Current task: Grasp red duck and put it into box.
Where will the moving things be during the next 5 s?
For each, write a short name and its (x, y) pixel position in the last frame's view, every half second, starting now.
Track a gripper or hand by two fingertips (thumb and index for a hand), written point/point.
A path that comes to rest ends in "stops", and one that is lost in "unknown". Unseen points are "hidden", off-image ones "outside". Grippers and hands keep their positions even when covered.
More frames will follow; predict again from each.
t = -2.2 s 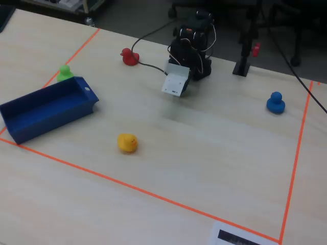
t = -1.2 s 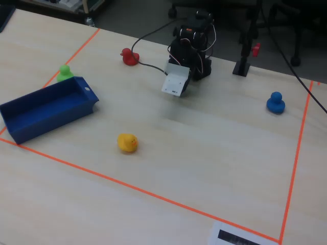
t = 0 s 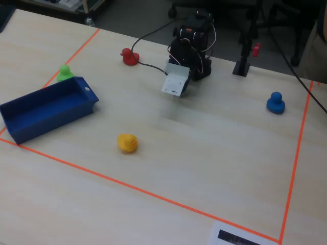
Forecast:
gripper: (176, 96)/(176, 96) (176, 96)/(176, 96) (176, 96)/(176, 96) (176, 96)/(176, 96) (158, 88)/(158, 88) (107, 46)/(110, 50) (106, 22)/(102, 32) (133, 45)/(128, 57) (126, 48)/(121, 60) (126, 50)/(121, 62) (130, 51)/(125, 63)

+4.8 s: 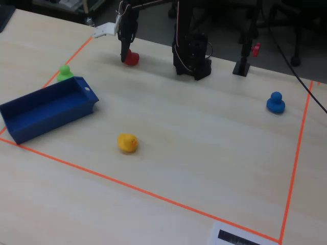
red rubber duck: (130, 57) (130, 57) (132, 53) (103, 45) (77, 51) (58, 79) (45, 100) (41, 107) (36, 110) stops
human hand: outside outside outside outside outside outside (311, 120)/(316, 133) (306, 119)/(310, 131) (317, 104)/(322, 114) outside outside
gripper: (127, 51)/(122, 63) (129, 51)/(125, 60) (130, 51)/(129, 53) (100, 39)/(99, 41) (74, 50)/(73, 51) (52, 83)/(52, 85) (38, 96)/(38, 98) (38, 104)/(38, 107) (36, 95)/(34, 104) (70, 68)/(69, 69) (169, 84)/(169, 84)

